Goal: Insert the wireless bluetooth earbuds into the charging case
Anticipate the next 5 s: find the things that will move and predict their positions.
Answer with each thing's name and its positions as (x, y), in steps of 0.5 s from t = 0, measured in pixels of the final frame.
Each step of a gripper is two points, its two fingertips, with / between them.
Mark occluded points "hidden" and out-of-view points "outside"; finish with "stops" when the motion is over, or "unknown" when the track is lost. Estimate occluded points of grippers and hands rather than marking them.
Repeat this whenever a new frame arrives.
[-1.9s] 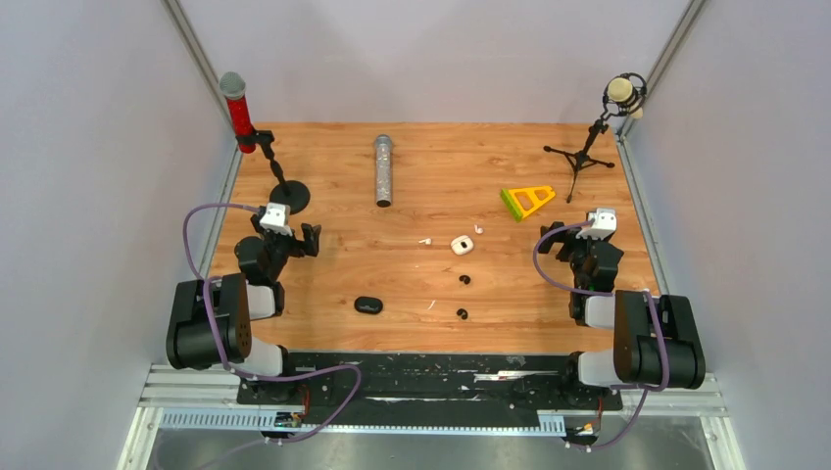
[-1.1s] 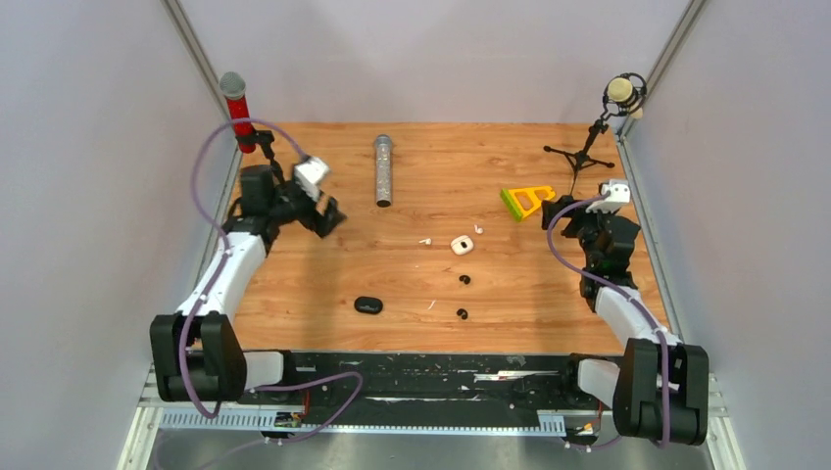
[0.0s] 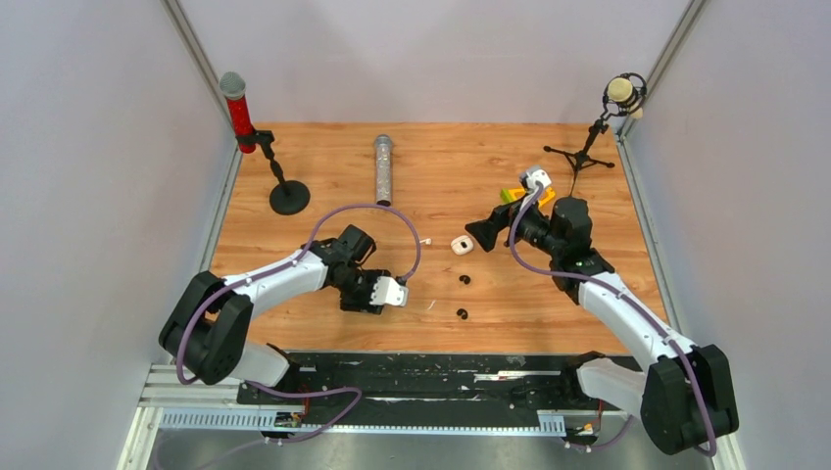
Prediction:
black charging case: hidden hidden hidden hidden hidden (406, 222) (424, 209) (432, 200) (426, 205) stops
robot's left gripper: (371, 294)/(366, 313) (383, 275)/(382, 287) (394, 243)/(393, 258) (393, 242)/(392, 257) (392, 240)/(391, 254) (393, 207)/(399, 245) (397, 198)/(400, 235) (400, 205)/(401, 240) (414, 195)/(414, 217) (418, 202)/(417, 219) (418, 202)/(417, 214)
robot's right gripper: (466, 225)/(492, 210) (447, 226)/(469, 219) (410, 243)/(424, 245) (397, 244)/(408, 250) (392, 248)/(395, 250) (399, 236)/(402, 235) (428, 219)/(430, 209) (432, 212)/(433, 200) (425, 218)/(426, 206) (422, 213)/(423, 201) (421, 212)/(422, 199)

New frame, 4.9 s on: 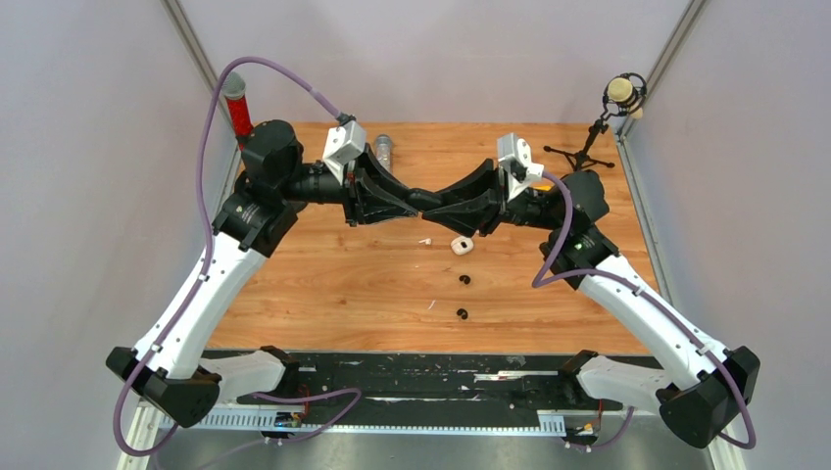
black charging case: (423, 200) (421, 208) (417, 212) (411, 213) (404, 217) (407, 220) (408, 216) (402, 216) (399, 214) (405, 211) (406, 210)
robot's left gripper: (418, 203)/(417, 214) (416, 206)/(416, 218) (409, 214)/(409, 225) (407, 214)/(407, 225) (402, 219)/(401, 231) (397, 224)/(397, 237) (400, 218)/(400, 231) (398, 215)/(399, 231) (398, 204)/(400, 234) stops
robot's right gripper: (422, 212)/(422, 200) (420, 231)/(425, 187) (419, 223)/(422, 184) (415, 217)/(415, 207) (412, 219)/(411, 209) (414, 211)/(412, 197) (411, 211)/(410, 197) (410, 210)/(409, 205) (405, 209)/(405, 204) (412, 205)/(412, 198) (411, 206)/(412, 199)

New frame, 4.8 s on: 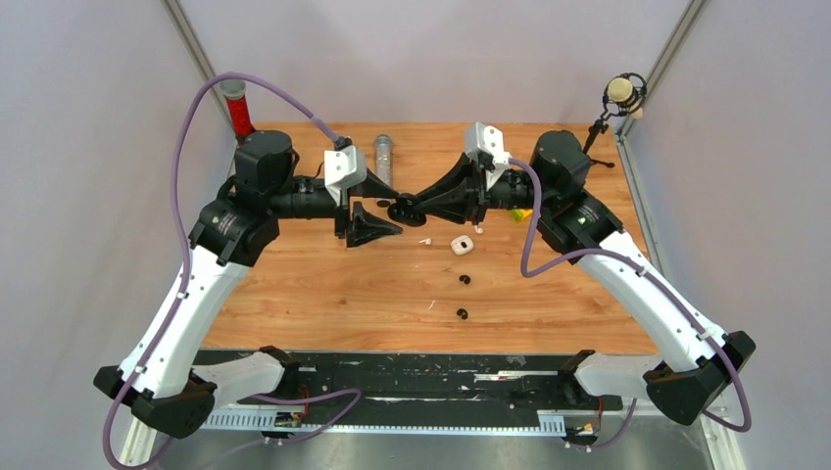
black charging case: (406, 210) (405, 210) (402, 216) (397, 224) (394, 225) (391, 221) (385, 227) (384, 229) (384, 229) (384, 229) (384, 244)
robot's left gripper: (398, 198)/(402, 232) (401, 211)/(402, 223) (395, 224)/(395, 232) (394, 228)/(393, 239) (394, 226)/(395, 236) (386, 225)/(389, 233) (379, 233)/(382, 241) (379, 233)/(382, 242) (379, 233)/(382, 242) (379, 233)/(382, 242) (376, 251)/(378, 262)
robot's right gripper: (413, 206)/(413, 199) (410, 206)/(410, 199) (404, 214)/(404, 207) (409, 220)/(407, 190) (422, 231)/(413, 188) (458, 182)/(474, 154) (466, 269)/(478, 268) (461, 315)/(472, 313) (452, 317)/(460, 315) (449, 310)/(452, 308) (445, 309)/(448, 307)

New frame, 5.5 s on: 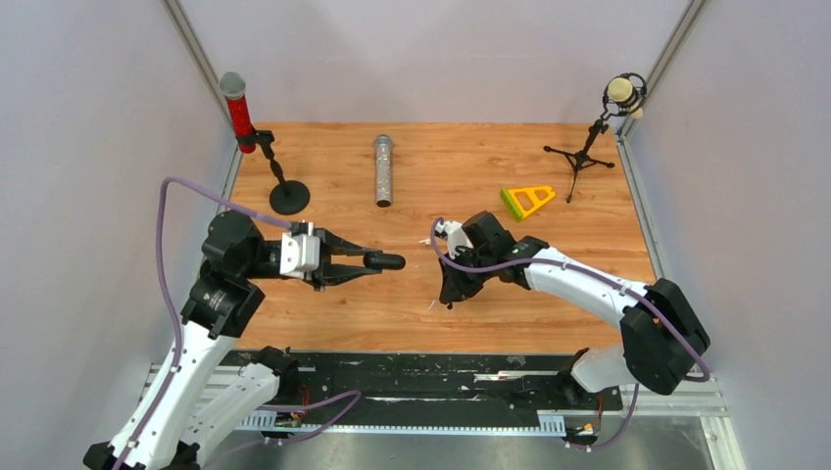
black charging case: (384, 261) (386, 245) (385, 238) (386, 241) stops
robot's left gripper: (382, 257)/(381, 269) (384, 236)/(386, 243) (381, 238)/(384, 245) (381, 240)/(383, 248) (383, 248)/(384, 256) stops
robot's right gripper: (442, 300)/(445, 298) (449, 296)/(451, 295) (453, 308)/(457, 309) (447, 275)/(473, 273) (407, 261)/(414, 219) (393, 256)/(395, 232) (395, 251)/(394, 236) (399, 233)/(400, 222) (404, 223)/(408, 212) (398, 254)/(402, 225) (388, 253)/(390, 238)

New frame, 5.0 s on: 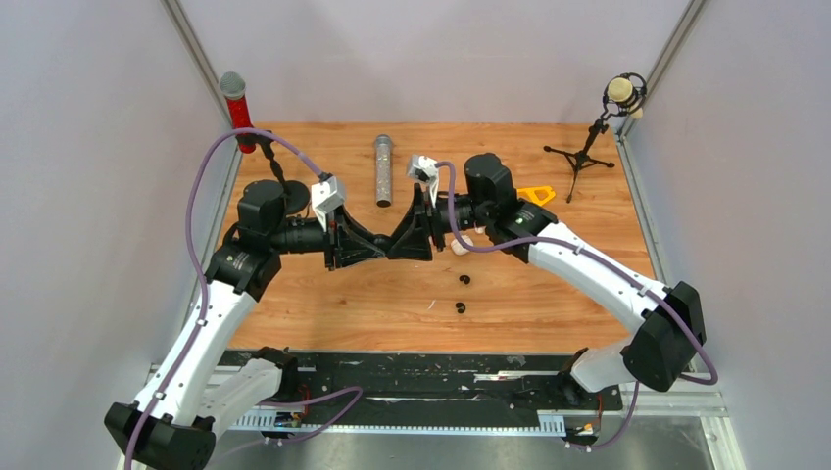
black charging case: (384, 245) (387, 247) (387, 244) (389, 239) (391, 239) (384, 237) (378, 239) (376, 244) (373, 246) (368, 247) (362, 245)
robot's left gripper: (383, 246)/(384, 254) (382, 251)/(383, 259) (382, 249)/(383, 257) (381, 239)/(385, 258) (371, 225)/(382, 256) (373, 217)/(382, 237) (367, 218)/(374, 236) (370, 233)/(373, 242) (372, 238)/(372, 238) (370, 237)/(370, 237) (356, 236)/(356, 236)
robot's right gripper: (388, 253)/(390, 238) (396, 244)/(397, 232) (393, 241)/(394, 235) (392, 237)/(393, 235) (397, 235)/(397, 233) (390, 231)/(391, 228) (384, 232)/(384, 229) (383, 235)/(383, 232) (383, 235)/(383, 233) (380, 236)/(384, 223) (387, 236)/(398, 197)

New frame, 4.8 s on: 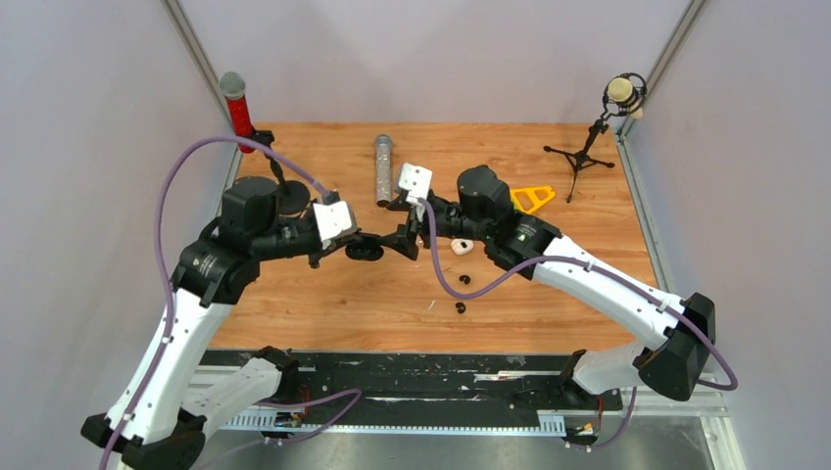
black earbud: (465, 279) (465, 279) (465, 279) hidden hidden hidden (465, 279) (465, 279) (457, 281) (436, 287) hidden
robot's left gripper: (362, 238)/(362, 238) (352, 232)/(352, 232) (350, 230)/(350, 230) (350, 233)/(350, 233) (350, 233)/(350, 233) (349, 234)/(349, 234) (346, 251)/(346, 251) (347, 252)/(347, 252) (347, 252)/(347, 252) (347, 252)/(347, 252) (345, 239)/(345, 239)
robot's right gripper: (378, 238)/(387, 208) (392, 242)/(401, 204) (443, 259)/(466, 251) (462, 308)/(471, 307) (461, 302)/(470, 300) (465, 269)/(477, 268) (465, 274)/(478, 273) (462, 276)/(474, 276) (463, 280)/(469, 280) (443, 292)/(448, 290) (421, 278)/(424, 275)

